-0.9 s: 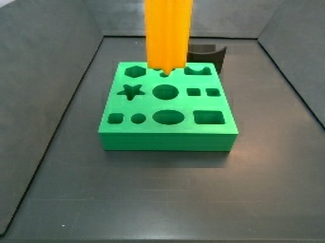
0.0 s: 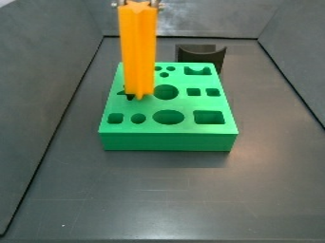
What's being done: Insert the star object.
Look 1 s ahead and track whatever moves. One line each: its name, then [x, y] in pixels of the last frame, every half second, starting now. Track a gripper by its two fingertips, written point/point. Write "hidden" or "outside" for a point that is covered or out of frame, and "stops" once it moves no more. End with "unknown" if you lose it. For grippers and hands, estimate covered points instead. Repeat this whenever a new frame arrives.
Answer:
orange star peg: [139, 50] [123, 52] [131, 54]
robot gripper: [123, 14]/[153, 15] [107, 18]/[137, 20] [117, 22]/[146, 24]

